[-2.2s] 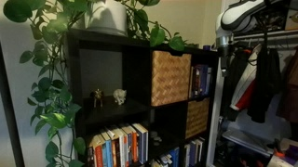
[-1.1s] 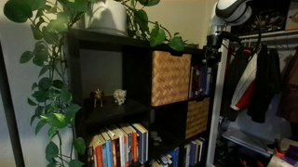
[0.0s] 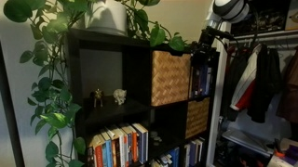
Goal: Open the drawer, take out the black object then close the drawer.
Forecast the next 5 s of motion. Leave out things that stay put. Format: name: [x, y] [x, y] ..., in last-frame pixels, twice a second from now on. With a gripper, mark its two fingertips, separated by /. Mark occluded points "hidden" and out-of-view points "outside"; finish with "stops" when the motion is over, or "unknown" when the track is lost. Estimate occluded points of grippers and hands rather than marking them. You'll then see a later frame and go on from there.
gripper: [204, 64]/[192, 61] [199, 63]/[186, 57] [192, 62]/[180, 55] [188, 63]/[177, 54] [185, 65]/[174, 56] [185, 66]/[174, 57] [184, 67]/[174, 58] [184, 65]/[172, 57] [189, 64]/[176, 57] [195, 63]/[181, 56] [198, 62]/[183, 56]

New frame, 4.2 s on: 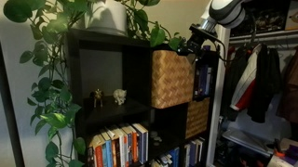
gripper: [191, 64]/[178, 57] [196, 63]/[182, 56] [198, 62]/[184, 55] [195, 54]/[182, 47] [189, 49]/[177, 44] [184, 59]/[174, 57] [180, 64]/[174, 65] [178, 68]/[173, 70] [178, 70]/[173, 72] [178, 72]/[175, 73] [177, 62]/[177, 62]

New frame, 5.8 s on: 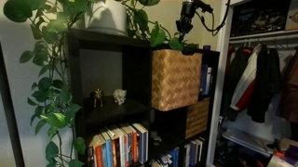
gripper: [181, 41]/[181, 41] [185, 45]/[181, 44] [184, 57]/[176, 56] [180, 65]/[171, 64] [179, 69]/[169, 68] [179, 71]/[170, 70] [179, 71]/[170, 71] [179, 71]/[170, 72] [179, 72]/[170, 73] [179, 72]/[170, 74] [176, 74]/[172, 75]

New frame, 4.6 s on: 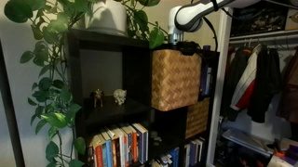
black cloth item: hidden hidden hidden [182, 56] [184, 50] [187, 42] [189, 38] [188, 37] [186, 38] [187, 42] [190, 45]
gripper: [178, 73]/[170, 74] [176, 74]/[173, 75] [176, 67]/[176, 67] [178, 52]/[177, 52] [181, 43]/[180, 42] [185, 31]/[185, 31] [188, 26]/[187, 25] [182, 18]/[182, 17] [181, 17]/[180, 17] [185, 35]/[184, 34] [186, 46]/[185, 45]

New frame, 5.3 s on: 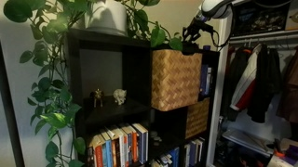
gripper: [187, 44]/[183, 43] [189, 35]/[180, 31] [191, 35]/[179, 30] [192, 39]/[181, 35] [191, 53]/[182, 52] [190, 65]/[183, 65] [189, 71]/[181, 72] [188, 73]/[181, 74] [188, 72]/[182, 74] [187, 74]/[184, 74] [186, 69]/[185, 69]

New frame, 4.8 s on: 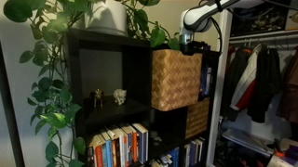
gripper: [186, 73]/[184, 73] [187, 61]/[186, 62] [188, 51]/[188, 51] [187, 50]/[184, 50] [185, 54]/[177, 53] [177, 62]/[168, 61] [173, 71]/[164, 71] [172, 73]/[164, 74] [172, 70]/[168, 70] [176, 56]/[175, 56] [180, 44]/[179, 44]

